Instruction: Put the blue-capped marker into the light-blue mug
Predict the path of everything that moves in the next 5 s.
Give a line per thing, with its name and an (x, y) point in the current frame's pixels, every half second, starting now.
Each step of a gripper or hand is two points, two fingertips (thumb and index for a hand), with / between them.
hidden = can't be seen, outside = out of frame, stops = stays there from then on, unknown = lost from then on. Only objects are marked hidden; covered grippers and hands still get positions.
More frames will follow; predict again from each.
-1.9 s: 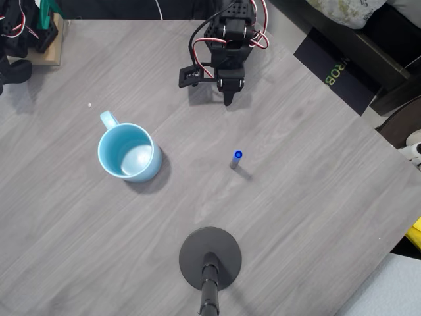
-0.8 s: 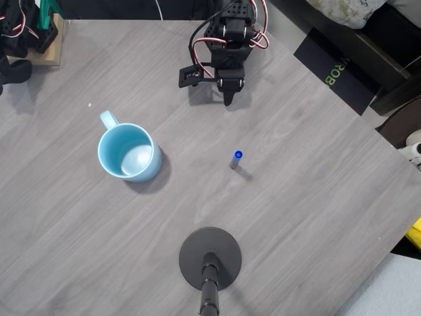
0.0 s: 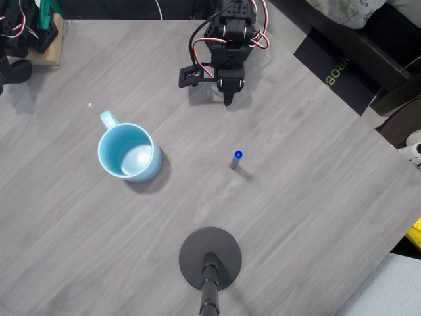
gripper: (225, 105)/(225, 105) (225, 105)/(225, 105) (225, 105)/(225, 105) (225, 105)/(225, 105) (232, 105)/(232, 105) (231, 105)/(231, 105) (219, 121)/(226, 123) (221, 132)/(243, 134) (221, 134)/(246, 137) (227, 159)/(251, 159) (227, 165)/(243, 165)

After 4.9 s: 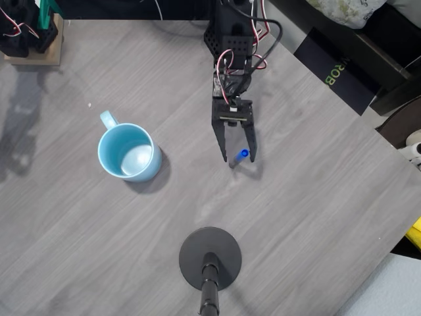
blue-capped marker: (239, 159) (229, 151) (223, 150) (218, 151) (215, 155) (216, 156) (218, 155) (220, 149) (215, 147) (212, 151) (208, 154)
gripper: (226, 163)/(249, 164) (226, 165)/(226, 165) (214, 169)/(215, 169) (209, 175)/(225, 177) (202, 180)/(218, 183) (203, 177)/(220, 180) (211, 165)/(227, 168) (214, 164)/(214, 164) (205, 168)/(219, 171) (201, 176)/(216, 179) (198, 179)/(213, 183)

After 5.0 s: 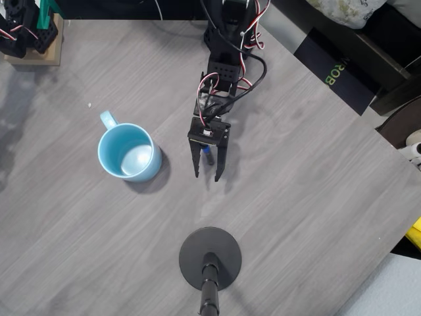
blue-capped marker: (208, 154) (209, 158) (210, 175) (233, 186) (255, 197) (259, 199) (258, 199) (254, 197) (244, 189) (190, 150) (140, 127)
human hand: outside outside outside outside (14, 151)/(9, 169) (23, 153)/(14, 174) (33, 154)/(20, 181) (39, 155)/(23, 185) outside outside outside
gripper: (198, 179)/(213, 183) (200, 185)/(216, 188) (201, 188)/(217, 191) (204, 178)/(212, 180) (228, 172)/(243, 180) (256, 171)/(275, 177) (261, 172)/(268, 174) (261, 171)/(266, 173) (261, 164)/(266, 165) (201, 140)/(207, 142) (150, 120)/(156, 123)

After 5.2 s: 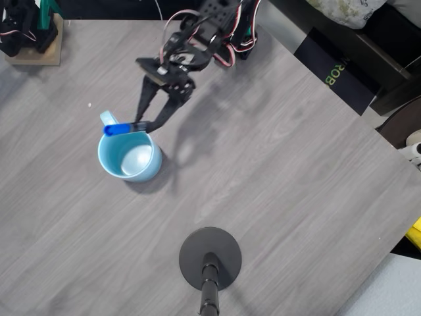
blue-capped marker: (128, 128) (108, 138) (107, 144) (132, 158) stops
human hand: outside outside outside outside outside (5, 95)/(0, 110) (19, 84)/(12, 100) (33, 75)/(27, 92) (31, 70)/(28, 89) (22, 64)/(23, 87) (17, 61)/(20, 87)
gripper: (136, 127)/(142, 130) (113, 136)/(117, 140) (114, 142)/(120, 147) (114, 142)/(131, 157) (161, 147)/(163, 148) (219, 137)/(219, 137) (236, 128)/(236, 128) (244, 117)/(244, 117) (232, 110)/(232, 110) (229, 106)/(229, 106) (229, 105)/(229, 105)

